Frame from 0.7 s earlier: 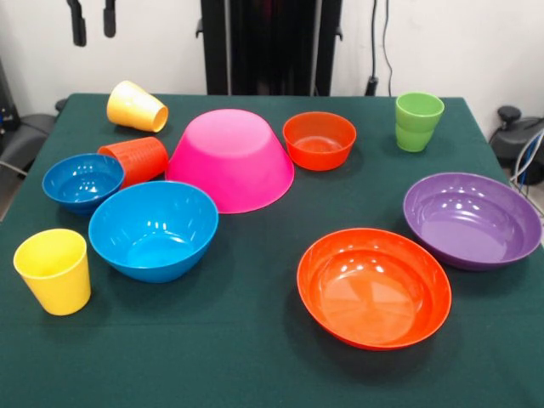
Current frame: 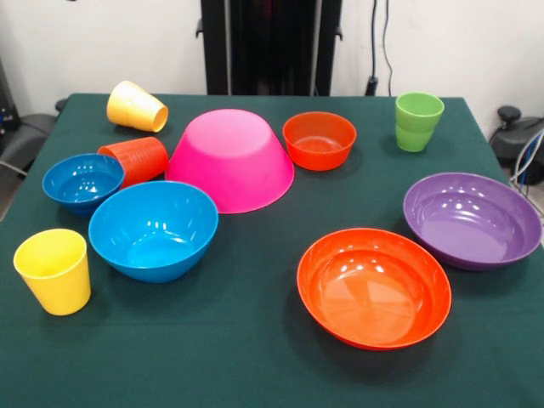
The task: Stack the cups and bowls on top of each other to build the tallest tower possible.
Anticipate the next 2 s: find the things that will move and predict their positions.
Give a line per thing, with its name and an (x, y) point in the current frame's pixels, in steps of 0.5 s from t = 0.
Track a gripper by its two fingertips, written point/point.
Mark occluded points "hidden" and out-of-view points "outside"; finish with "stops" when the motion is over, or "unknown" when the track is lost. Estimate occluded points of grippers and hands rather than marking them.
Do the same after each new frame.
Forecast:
robot gripper: outside outside (133, 8)/(159, 0) (150, 19)/(176, 11) (180, 38)/(203, 28)

